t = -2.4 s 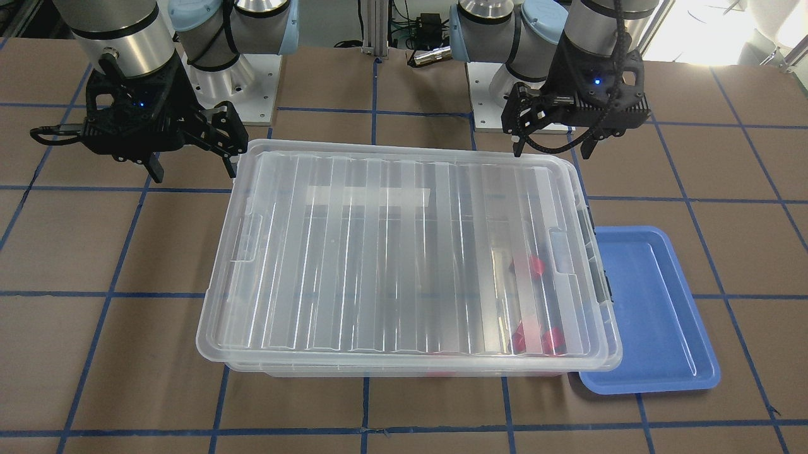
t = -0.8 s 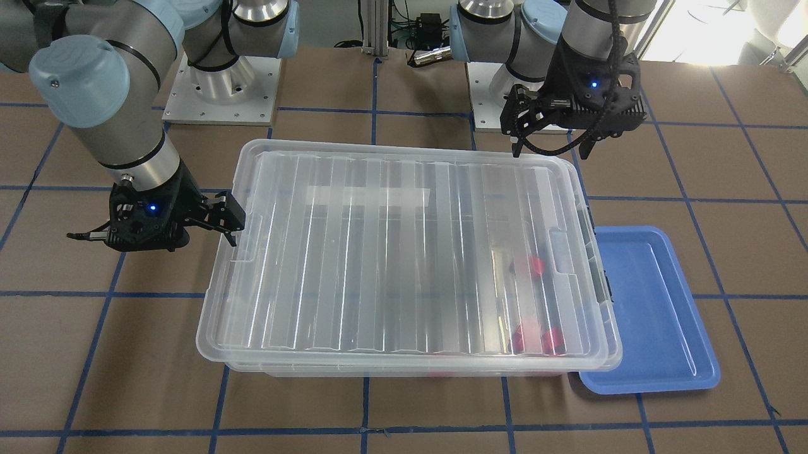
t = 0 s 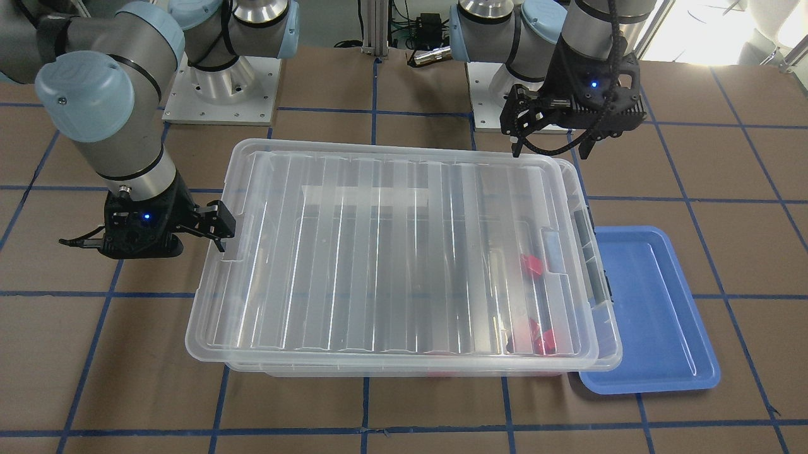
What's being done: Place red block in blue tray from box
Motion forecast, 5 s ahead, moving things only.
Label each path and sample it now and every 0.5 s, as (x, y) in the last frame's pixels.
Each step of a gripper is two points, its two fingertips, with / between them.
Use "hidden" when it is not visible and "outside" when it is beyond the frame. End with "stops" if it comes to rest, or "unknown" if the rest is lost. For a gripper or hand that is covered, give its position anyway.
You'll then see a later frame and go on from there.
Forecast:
clear plastic lid: (394, 250) (362, 250) (330, 250) (308, 250) (296, 250) stops
robot's left gripper: (578, 156)/(517, 154) (578, 155)/(517, 154) (578, 156)/(516, 154) (578, 156)/(516, 155) (578, 156)/(516, 155) (577, 157)/(516, 155) (576, 161)/(515, 159) (567, 178)/(511, 177) (562, 187)/(518, 204) (547, 192)/(516, 222) (539, 200)/(519, 236)
robot's right gripper: (220, 247)/(163, 249) (197, 248)/(137, 248) (155, 249)/(93, 247) (133, 248)/(71, 246) (120, 248)/(58, 244) (119, 248)/(56, 245) (133, 215)/(64, 215) (199, 171)/(131, 172) (233, 165)/(165, 168) stops

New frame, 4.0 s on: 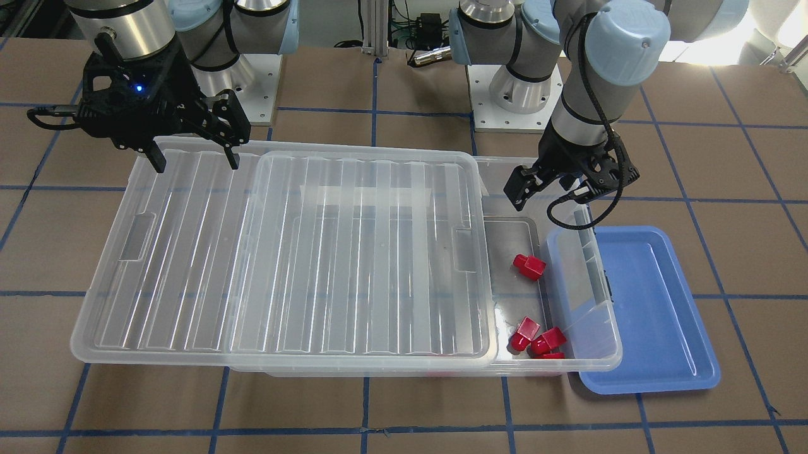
robot's left gripper: (561, 187)/(518, 206) (546, 193)/(516, 223) (539, 201)/(519, 237) (529, 207)/(516, 246) (523, 215)/(514, 254) (520, 221)/(510, 259) (516, 226)/(507, 263) (517, 229)/(507, 265) stops

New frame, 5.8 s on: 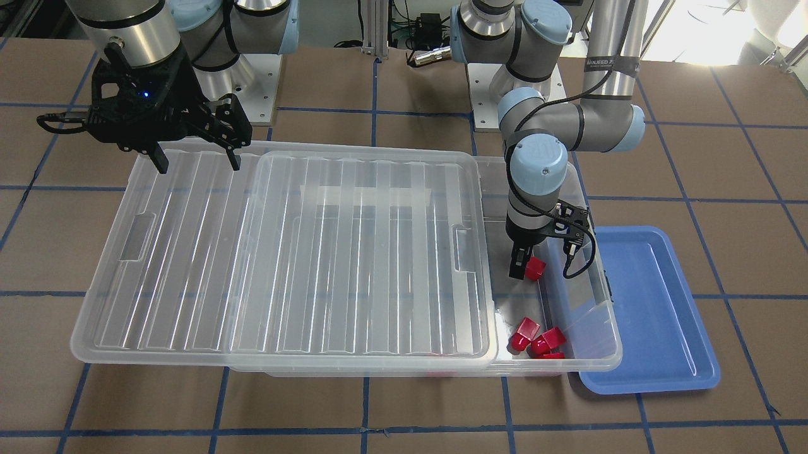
red block: (532, 267) (533, 268) (535, 269) (536, 269) (537, 270) (538, 271) (549, 257) (565, 238) (583, 229) (605, 253) (627, 278)
robot's left gripper: (526, 241)/(518, 275) (523, 255)/(520, 271) (526, 257)/(522, 273) (525, 258)/(520, 273) (524, 260)/(520, 271) (527, 261)/(522, 272) (532, 254)/(527, 265) (542, 228)/(536, 239) (586, 209)/(576, 220) (670, 223)/(660, 232) (649, 271)/(638, 276)
robot's right gripper: (235, 166)/(169, 169) (235, 166)/(168, 169) (235, 166)/(169, 169) (235, 166)/(169, 169) (235, 166)/(169, 169) (235, 166)/(169, 169) (235, 166)/(168, 169) (235, 166)/(169, 169) (209, 173)/(142, 177) (72, 187)/(4, 191) (79, 216)/(21, 219)

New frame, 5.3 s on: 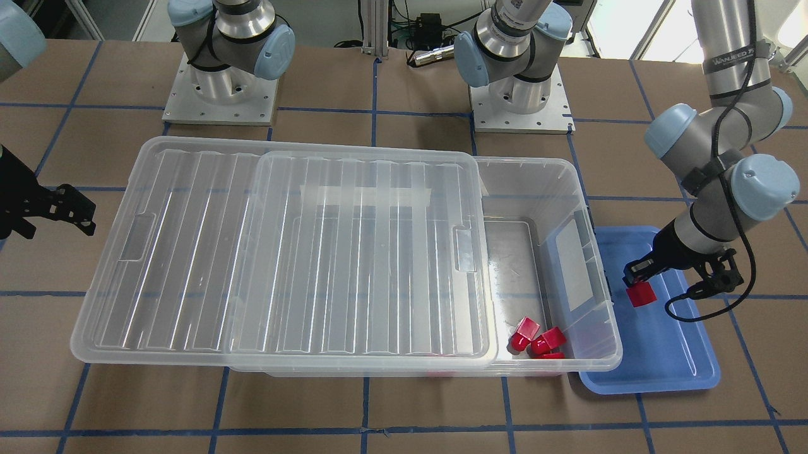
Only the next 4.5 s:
clear plastic lid: (294, 250) (323, 251) (352, 252) (372, 252) (385, 251) (398, 251) stops
robot's left gripper: (639, 278)/(628, 282) (641, 282)/(620, 288) (675, 261)/(633, 270) (667, 226)/(614, 231) (596, 203)/(538, 201) (565, 178)/(506, 178) (578, 170)/(519, 172) (579, 161)/(520, 163) (580, 154)/(520, 155) (579, 154)/(520, 156)
robot's right gripper: (90, 230)/(34, 233) (124, 238)/(68, 241) (162, 239)/(106, 243) (198, 237)/(143, 244) (211, 239)/(154, 245) (198, 202)/(132, 209) (220, 153)/(150, 158) stops

